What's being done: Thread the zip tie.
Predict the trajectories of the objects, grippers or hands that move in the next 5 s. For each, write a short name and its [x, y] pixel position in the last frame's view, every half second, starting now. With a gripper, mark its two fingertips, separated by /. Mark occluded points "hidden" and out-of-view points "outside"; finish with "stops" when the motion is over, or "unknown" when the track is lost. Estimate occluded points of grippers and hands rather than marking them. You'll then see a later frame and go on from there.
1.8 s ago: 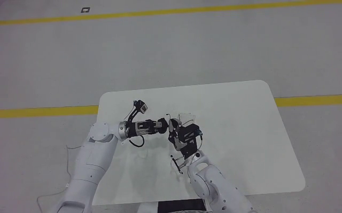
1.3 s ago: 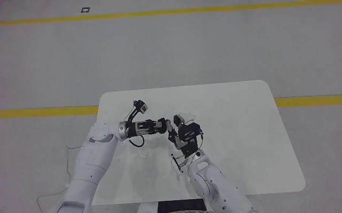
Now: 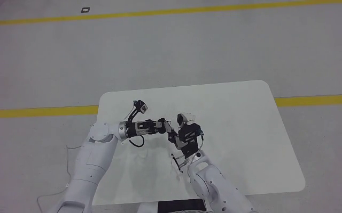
black zip tie: [168, 124] [168, 123] [169, 124] [169, 124] [169, 123] [167, 121] [163, 116] [162, 114] stops
robot's left gripper: [168, 124]/[168, 124] [168, 124]/[168, 124] [168, 124]/[168, 124] [168, 124]/[168, 124] [168, 124]/[168, 124] [168, 124]/[168, 124] [163, 120]/[163, 120] stops
robot's right gripper: [164, 121]/[178, 115] [160, 127]/[185, 116] [171, 120]/[171, 120] [170, 120]/[170, 120] [168, 122]/[187, 115] [169, 127]/[200, 116] [164, 137]/[180, 129] [164, 134]/[172, 134] [179, 119]/[166, 136] [178, 116]/[163, 136] [171, 116]/[162, 128]

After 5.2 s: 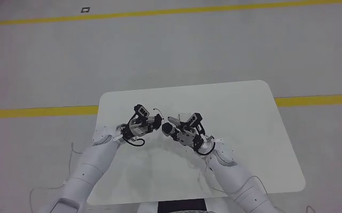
black zip tie: [160, 113] [160, 113] [161, 114] [164, 117] [167, 119] [167, 119] [168, 119] [168, 119] [169, 120] [168, 121] [162, 121]
robot's right gripper: [169, 117]/[163, 126] [167, 118]/[163, 124] [165, 120]/[165, 121] [168, 119]/[168, 119] [171, 118]/[171, 118] [174, 118]/[174, 118] [175, 118]/[174, 118] [175, 119]/[175, 119] [176, 119]/[176, 119] [183, 116]/[183, 116] [191, 111]/[189, 113]

